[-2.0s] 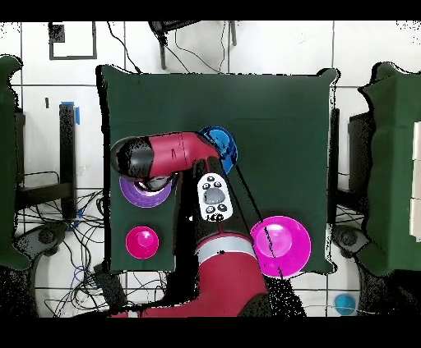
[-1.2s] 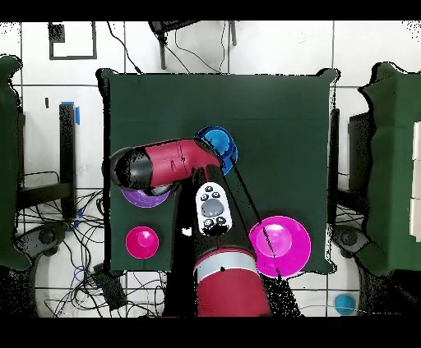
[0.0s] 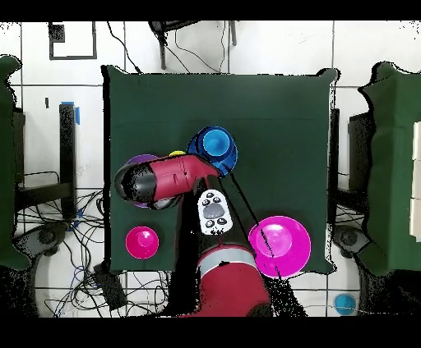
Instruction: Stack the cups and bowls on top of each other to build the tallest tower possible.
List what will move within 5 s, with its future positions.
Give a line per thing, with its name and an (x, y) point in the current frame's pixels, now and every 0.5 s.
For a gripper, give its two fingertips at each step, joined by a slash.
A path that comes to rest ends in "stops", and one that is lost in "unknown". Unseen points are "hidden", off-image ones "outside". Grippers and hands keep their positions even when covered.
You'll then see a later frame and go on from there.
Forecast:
gripper: (158, 195)/(168, 186) (158, 199)/(168, 191) (158, 204)/(167, 196) (159, 214)/(169, 205) (163, 219)/(171, 210) (164, 235)/(172, 226) (163, 248)/(170, 238) (159, 246)/(166, 236) (160, 243)/(167, 234) (159, 241)/(166, 232) (158, 236)/(165, 226)

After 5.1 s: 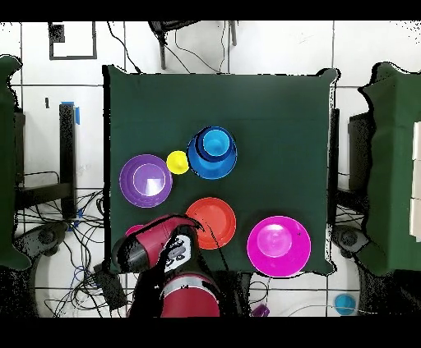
gripper: (158, 236)/(165, 226) (159, 240)/(166, 230) (158, 243)/(166, 233) (157, 241)/(164, 231) (155, 239)/(163, 229) (153, 237)/(161, 227) (149, 233)/(156, 223) (147, 237)/(154, 227) (148, 242)/(155, 232) (148, 246)/(155, 236) (146, 247)/(154, 238)

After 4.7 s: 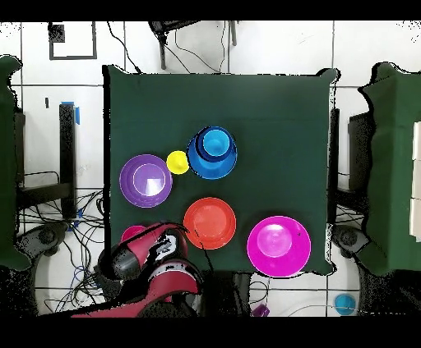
small pink bowl: (136, 242) (136, 244) hidden hidden (140, 248) (145, 241) (153, 234) (167, 226) (169, 225) (168, 224) (183, 208)
gripper: (146, 246)/(154, 237) (146, 248)/(154, 239) (147, 247)/(152, 241) (148, 243)/(149, 242) (148, 240)/(148, 240) (156, 230)/(156, 230) (165, 223)/(165, 223) (187, 217)/(187, 217) (187, 216)/(187, 216) (190, 213)/(190, 213) (201, 199)/(201, 199)

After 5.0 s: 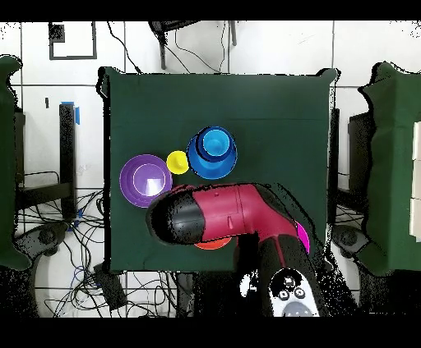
small pink bowl: (185, 206) (188, 191) (187, 179) (191, 168) (202, 164) (210, 160) (216, 152) (220, 159) (229, 181) (238, 205) (226, 229)
gripper: (201, 199)/(201, 199) (203, 182)/(203, 182) (202, 167)/(202, 167) (208, 160)/(208, 160) (219, 159)/(219, 159) (229, 155)/(229, 155) (235, 146)/(235, 146) (237, 149)/(237, 149) (246, 174)/(246, 174) (256, 193)/(256, 193) (240, 215)/(240, 215)

